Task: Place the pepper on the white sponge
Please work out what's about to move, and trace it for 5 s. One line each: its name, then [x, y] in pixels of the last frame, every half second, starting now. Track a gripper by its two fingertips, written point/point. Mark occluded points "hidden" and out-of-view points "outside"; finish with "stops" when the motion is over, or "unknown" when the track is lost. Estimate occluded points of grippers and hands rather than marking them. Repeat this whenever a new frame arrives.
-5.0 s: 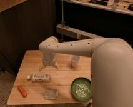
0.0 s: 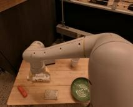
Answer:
robot's right gripper: [47, 76]/[29, 81] [42, 76]/[24, 83] [38, 76]/[20, 84] [32, 77]/[14, 87] [30, 78]/[11, 88] [28, 79]/[9, 90] [27, 80]/[8, 91] [26, 80]/[7, 92] [25, 81]/[6, 93] [24, 82]/[5, 95] [23, 83]/[5, 96]

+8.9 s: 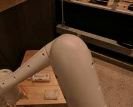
robot's right gripper: [25, 100]/outside [30, 89]/[15, 102] [28, 84]/[13, 97] [27, 83]/[13, 95] [25, 82]/[11, 95] [25, 83]/[11, 95] [24, 85]/[9, 96] [22, 86]/[8, 98] [22, 87]/[8, 100] [23, 88]/[10, 100] [23, 88]/[11, 99]

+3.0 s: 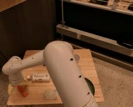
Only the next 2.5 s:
robot's right gripper: [24, 85]/[9, 96] [22, 86]/[8, 98] [22, 87]/[8, 100] [23, 88]/[10, 100] [23, 88]/[11, 99] [18, 90]/[14, 94]

